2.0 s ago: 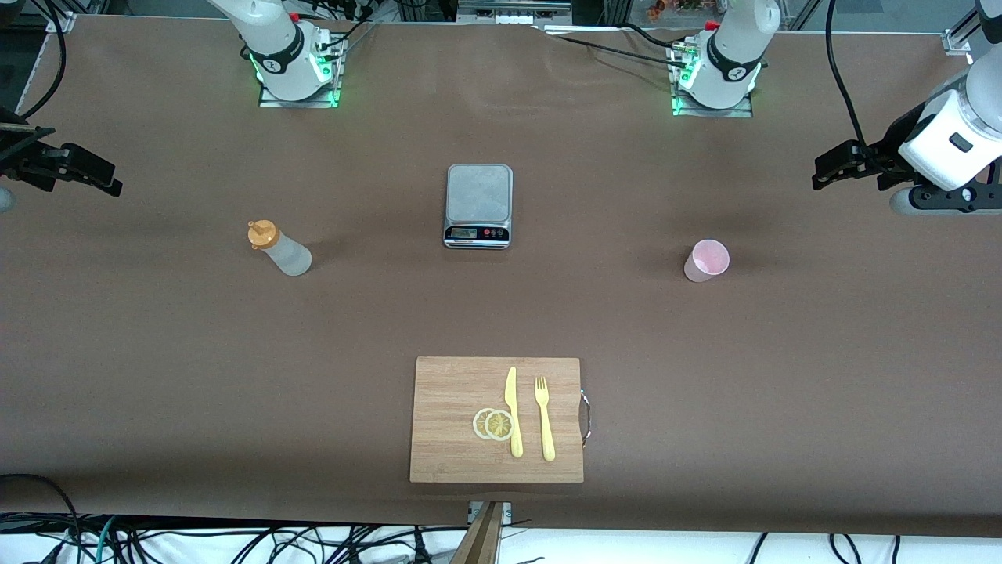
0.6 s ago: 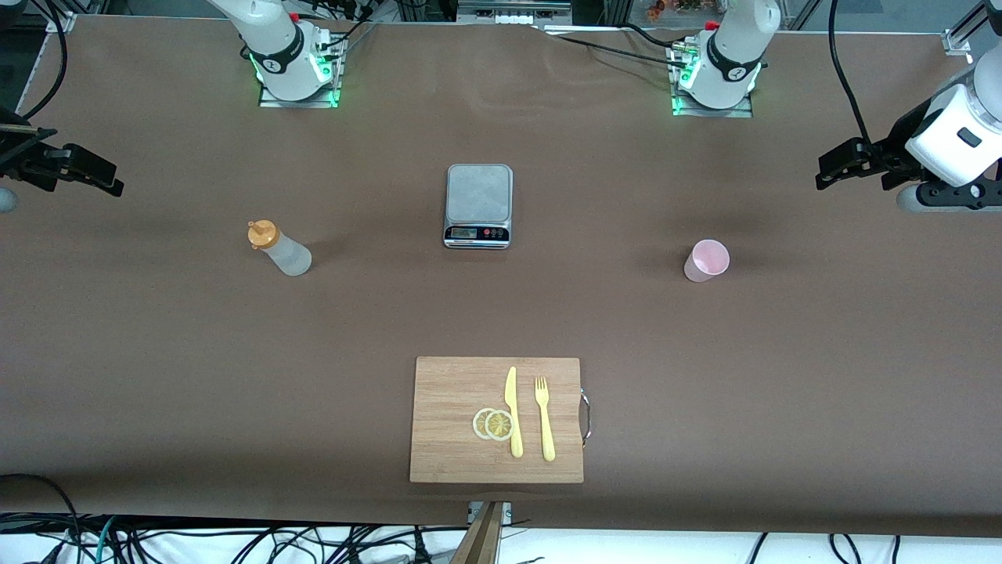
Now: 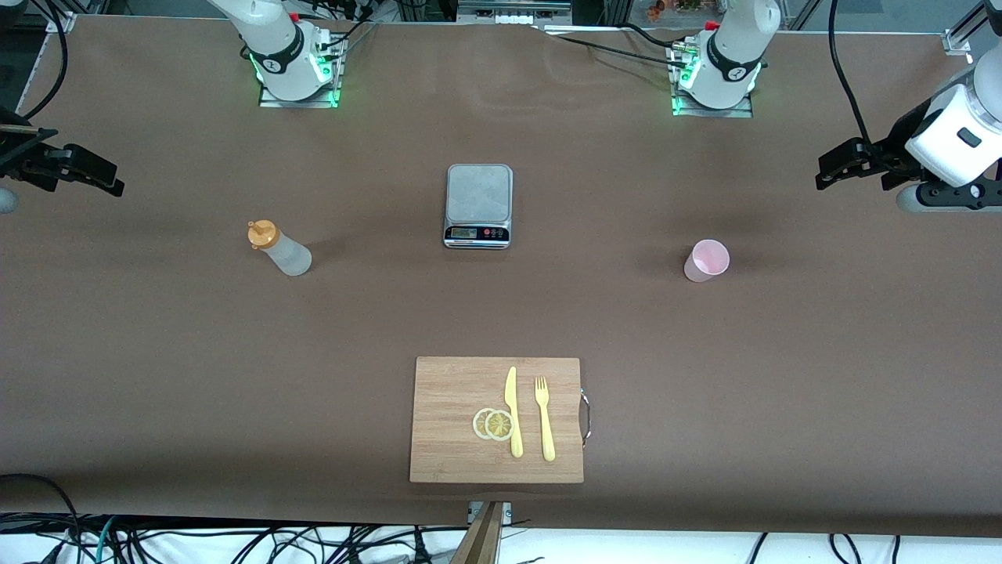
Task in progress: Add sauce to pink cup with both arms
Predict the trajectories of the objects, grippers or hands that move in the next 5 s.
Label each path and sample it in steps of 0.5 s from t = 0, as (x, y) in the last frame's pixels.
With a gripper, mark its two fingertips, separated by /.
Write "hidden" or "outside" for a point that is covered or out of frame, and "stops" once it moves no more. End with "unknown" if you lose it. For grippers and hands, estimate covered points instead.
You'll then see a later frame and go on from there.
pink cup: (706, 260) (706, 260) (706, 260) (706, 260) (706, 260) (706, 260) (692, 258) (660, 254) (600, 233) (521, 199) (489, 186)
robot's left gripper: (820, 183)/(881, 183) (819, 184)/(879, 184) (802, 194)/(860, 195) (751, 250)/(800, 250) (721, 260)/(764, 263) (713, 254)/(752, 259) (721, 255)/(734, 256) (717, 260)/(719, 261) (612, 227)/(614, 227) (533, 192)/(535, 192) (502, 180)/(503, 181)

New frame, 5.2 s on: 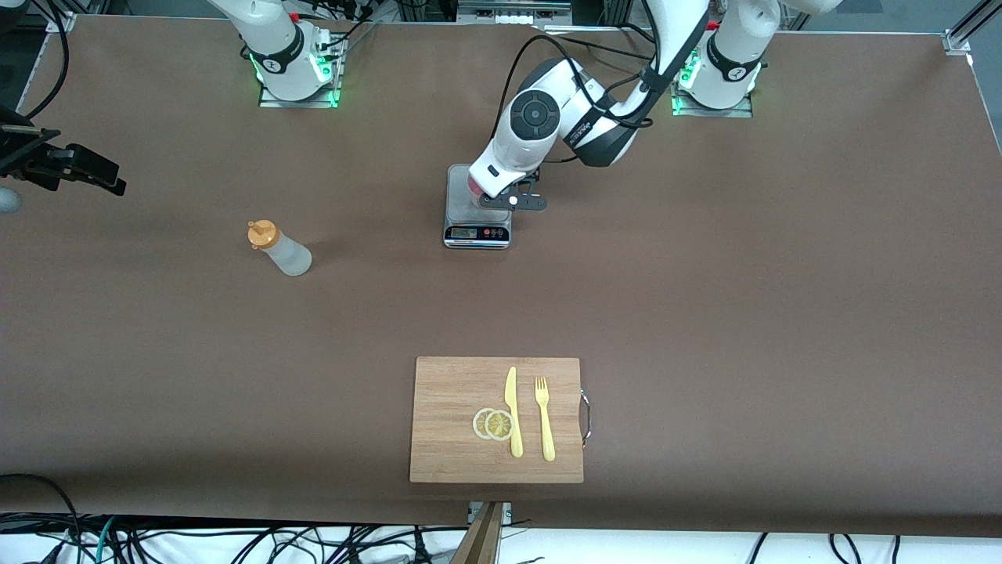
sauce bottle with orange cap: (282, 249) (282, 249) (282, 249) (282, 249) (282, 249) (284, 248) (300, 248) (302, 248) (302, 248) (303, 251) (302, 259)
robot's left gripper: (499, 181)/(501, 181) (486, 184)/(509, 185) (503, 190)/(550, 191) (689, 214)/(743, 211) (822, 194)/(882, 195) (841, 185)/(901, 186) (831, 183)/(892, 185) (824, 182)/(884, 186) stops
robot's right gripper: (58, 185)/(120, 190) (79, 200)/(139, 197) (134, 244)/(168, 207) (183, 278)/(189, 233) (235, 280)/(230, 237) (271, 285)/(265, 244) (294, 285)/(286, 244) (296, 275)/(286, 235) (310, 269)/(296, 231) (321, 267)/(308, 232) (323, 263)/(315, 243)

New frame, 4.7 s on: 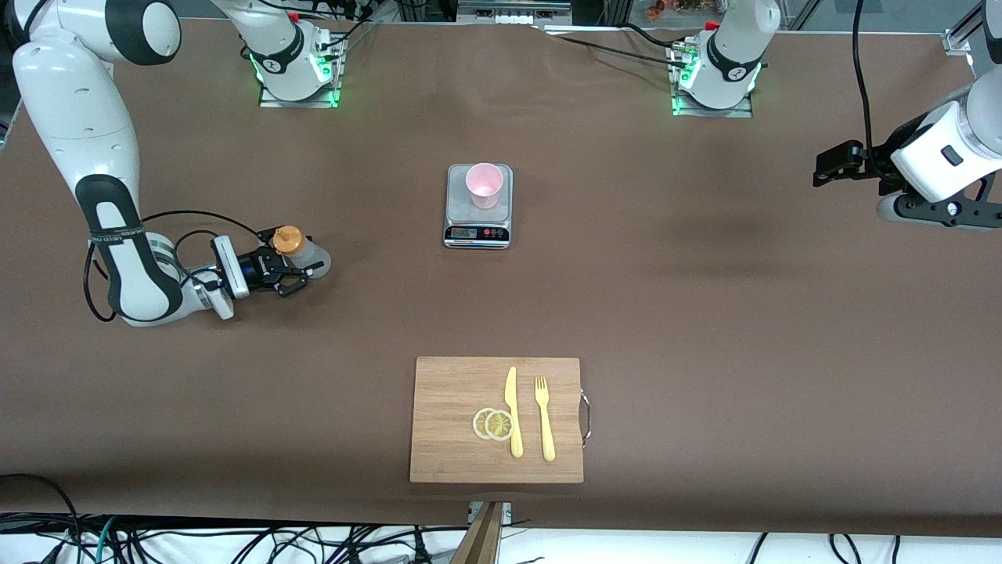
sauce bottle with orange cap: (304, 252) (300, 261) (308, 248) (367, 218) hidden (415, 185) (418, 182) (420, 179) (419, 182) (418, 190) (349, 243)
robot's right gripper: (323, 261)/(314, 237) (317, 266)/(311, 248) (322, 254)/(317, 236) (368, 226)/(366, 208) (387, 209)/(386, 193) (406, 195)/(405, 179) (405, 192)/(405, 177) (405, 185)/(405, 170) (405, 187)/(405, 172) (412, 210)/(412, 194) (384, 241)/(382, 225)

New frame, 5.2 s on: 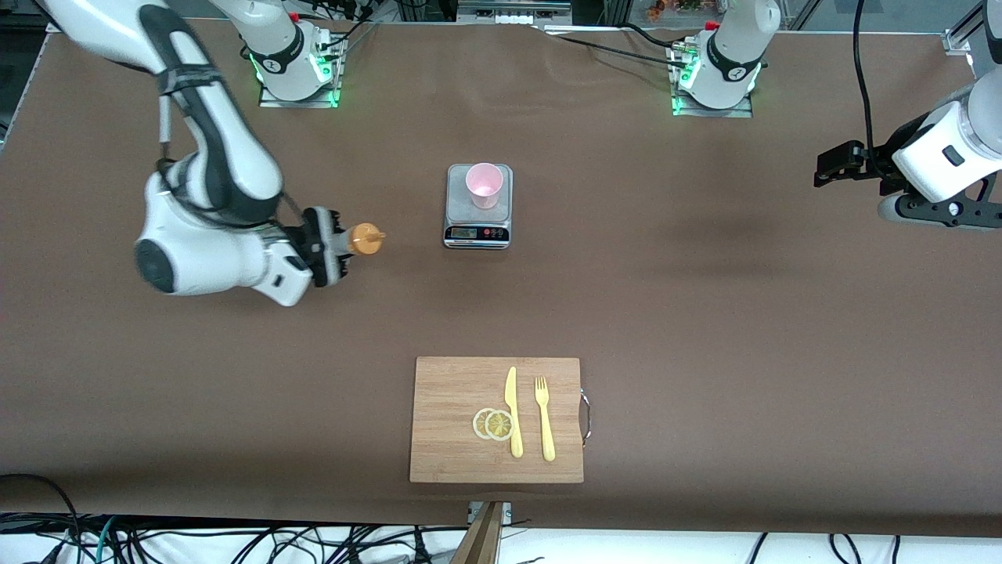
sauce bottle with orange cap: (349, 243) (285, 249) (273, 248) stops
robot's right gripper: (354, 252)/(351, 236) (303, 255)/(300, 240) (293, 251)/(289, 236) (289, 253)/(286, 239) (285, 264)/(279, 238) (246, 267)/(236, 227) (182, 263)/(183, 217) (135, 237)/(166, 196) (114, 212)/(166, 192) (108, 191)/(166, 186) (46, 163)/(107, 171)

